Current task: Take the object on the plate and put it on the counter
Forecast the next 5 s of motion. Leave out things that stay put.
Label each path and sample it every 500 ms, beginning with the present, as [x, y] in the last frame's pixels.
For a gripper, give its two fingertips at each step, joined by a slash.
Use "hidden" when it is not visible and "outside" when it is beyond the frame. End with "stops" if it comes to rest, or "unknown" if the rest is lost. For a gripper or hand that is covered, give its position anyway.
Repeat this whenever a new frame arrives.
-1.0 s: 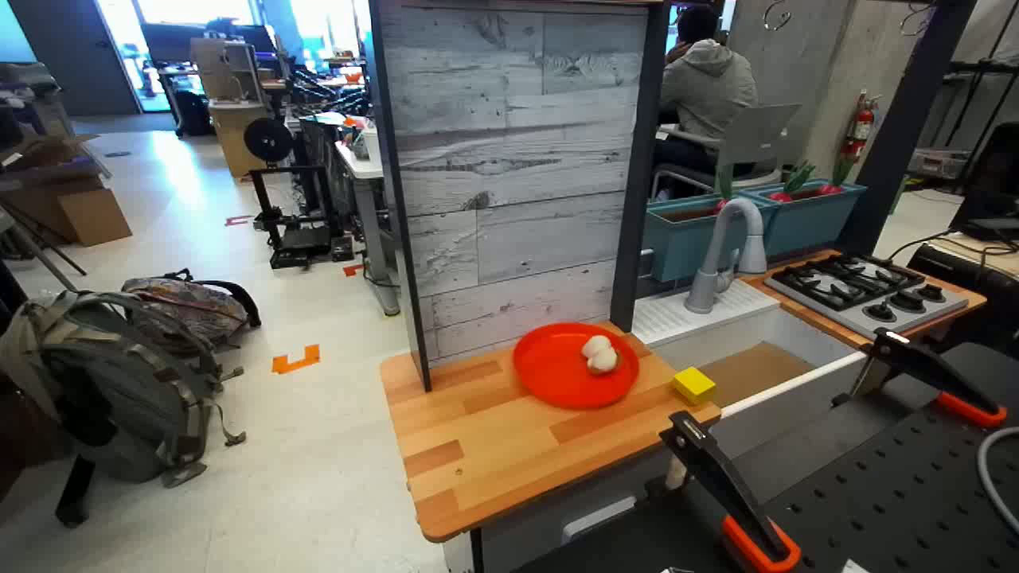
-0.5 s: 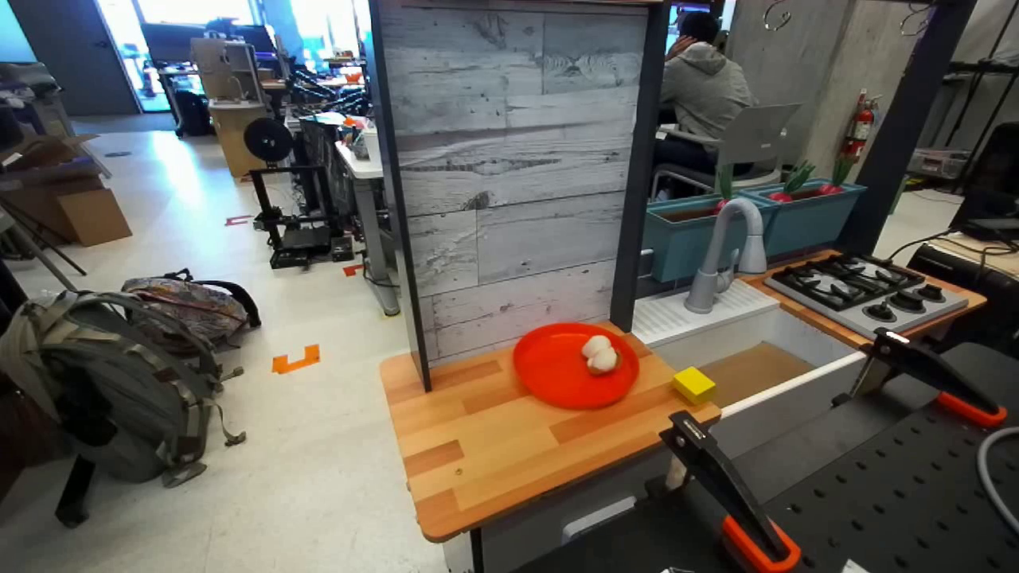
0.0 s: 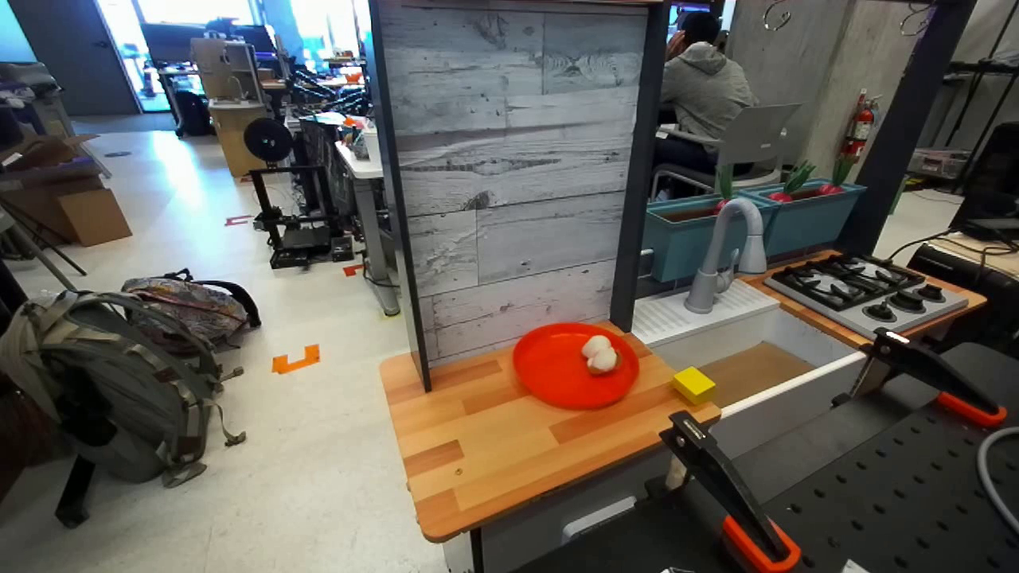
small white plush toy: [600, 355] [600, 355] [600, 355] [600, 355] [600, 355] [600, 355] [599, 356] [595, 360] [591, 364] [566, 363] [533, 405]
gripper: outside [758, 45]/[679, 49] [722, 183]/[651, 193] [713, 177]/[642, 185] [703, 259]/[634, 268] [687, 330]/[624, 340] [649, 343]/[591, 352] [615, 353]/[586, 358] [597, 361]/[590, 363] [574, 358]/[566, 360] [538, 398]/[530, 402]

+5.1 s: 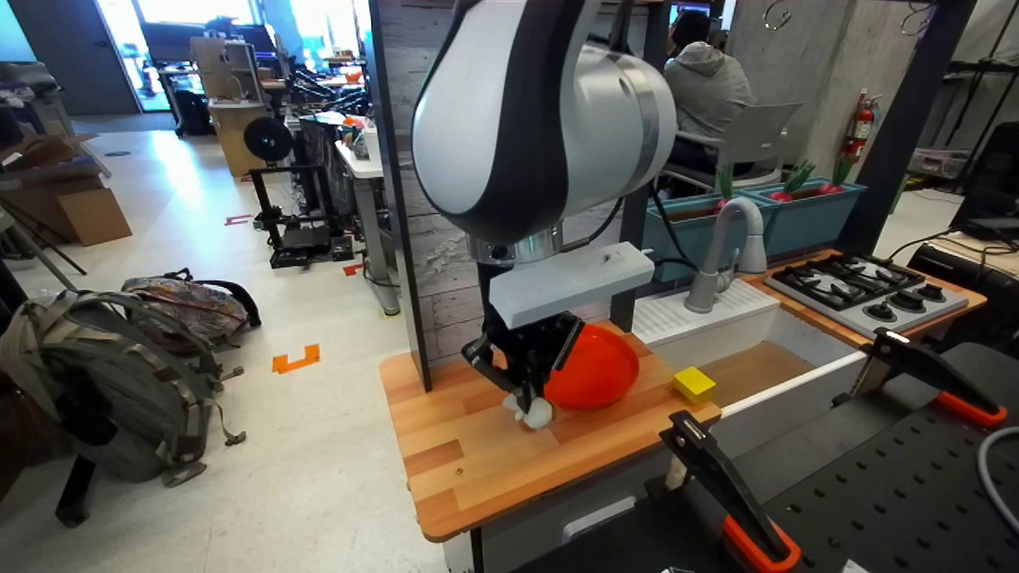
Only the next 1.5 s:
gripper: [536, 403]/[528, 407] [526, 424]/[518, 428] [536, 412]/[501, 430] [534, 361]/[468, 392]

